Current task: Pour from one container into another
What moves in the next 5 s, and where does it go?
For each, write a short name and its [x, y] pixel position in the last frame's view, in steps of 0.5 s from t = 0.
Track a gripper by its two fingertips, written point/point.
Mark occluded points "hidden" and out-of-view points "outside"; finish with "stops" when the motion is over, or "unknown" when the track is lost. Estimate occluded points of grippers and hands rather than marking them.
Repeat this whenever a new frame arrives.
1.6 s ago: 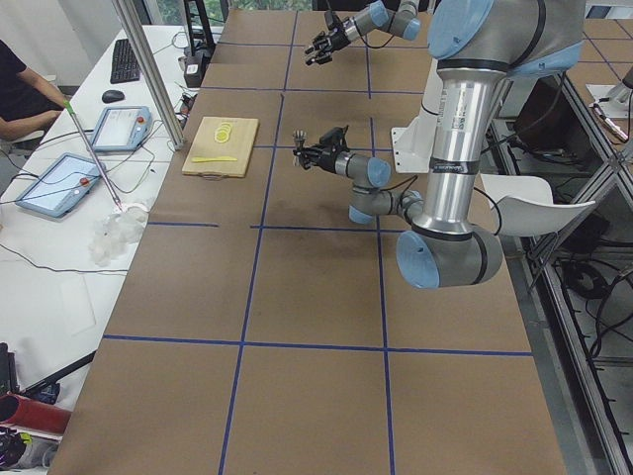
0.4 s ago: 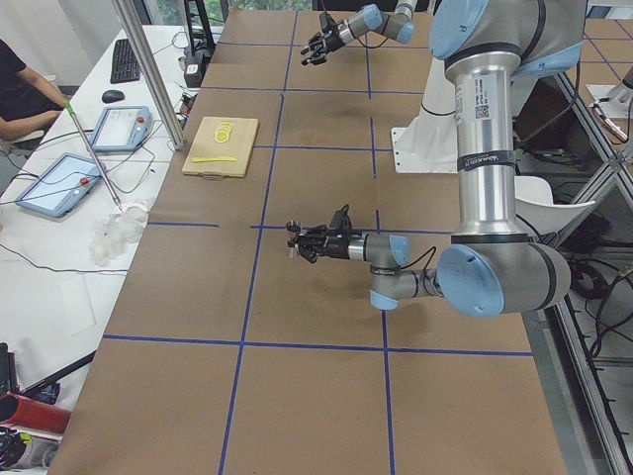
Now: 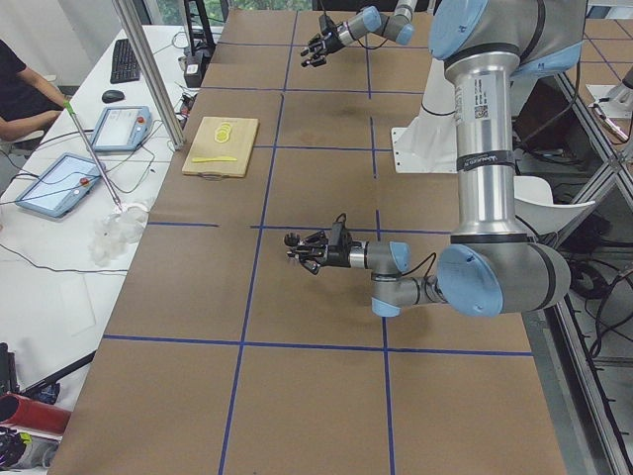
steel double-cone jigger: [292, 249] [293, 251] [294, 254] [297, 254] [299, 254] [301, 254] stops
robot's left gripper: [288, 253]/[290, 248] [287, 258]/[288, 253] [289, 262]/[291, 257] [293, 260]/[294, 255] [296, 260]/[298, 255] [297, 260]/[299, 255] [298, 260]/[300, 255] [299, 261]/[301, 253] [300, 268]/[307, 247] [307, 271]/[314, 248] [315, 286]/[324, 260]

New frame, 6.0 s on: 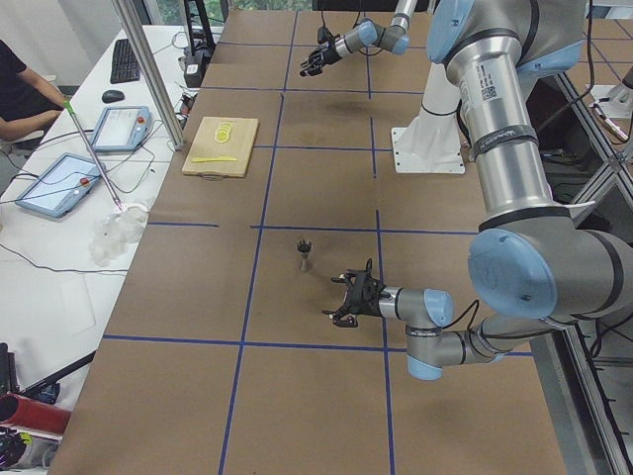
small clear glass: [306, 68] [312, 76] [315, 81] [318, 86] stops
robot's left gripper: [323, 311]/[331, 281] [287, 317]/[295, 288] [246, 314]/[257, 285] [243, 296]/[255, 267] [244, 288]/[257, 259] [247, 284]/[259, 255] [248, 284]/[260, 255] [256, 283]/[268, 254] [258, 284]/[270, 254] [259, 287]/[271, 257] [262, 296]/[272, 265]
robot's right gripper: [299, 74]/[300, 67] [307, 80]/[308, 74] [312, 90]/[313, 84] [314, 93]/[315, 87] [314, 94]/[315, 88] [314, 94]/[315, 88] [315, 94]/[316, 87] [318, 94]/[319, 85] [324, 91]/[324, 81] [333, 83]/[332, 75] [334, 70]/[332, 62]

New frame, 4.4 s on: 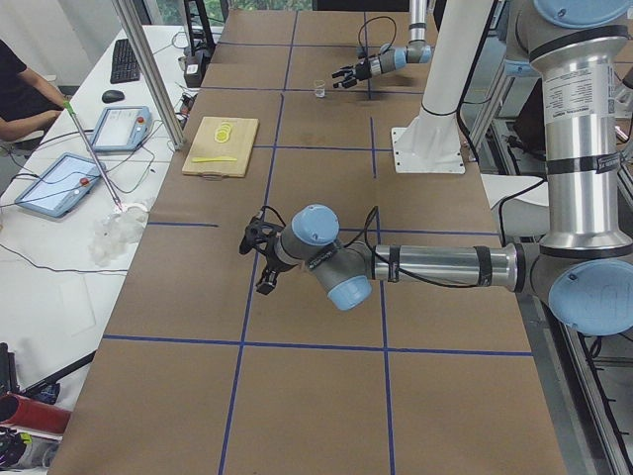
robot's left gripper: [259, 286]/[271, 256] [262, 292]/[272, 262] [253, 308]/[265, 277] [241, 313]/[253, 282] [241, 309]/[253, 278] [243, 309]/[254, 278] [250, 302]/[258, 270] [261, 306]/[268, 274] [262, 307]/[270, 276] [265, 314]/[274, 283] [263, 330]/[273, 297]
robot's right gripper: [332, 86]/[331, 77] [335, 73]/[333, 64] [327, 65]/[325, 56] [314, 56]/[313, 47] [299, 38]/[297, 28] [298, 15]/[295, 5] [313, 8]/[310, 0] [316, 4]/outside [321, 9]/[319, 1] [321, 13]/[319, 5] [319, 14]/[317, 7]

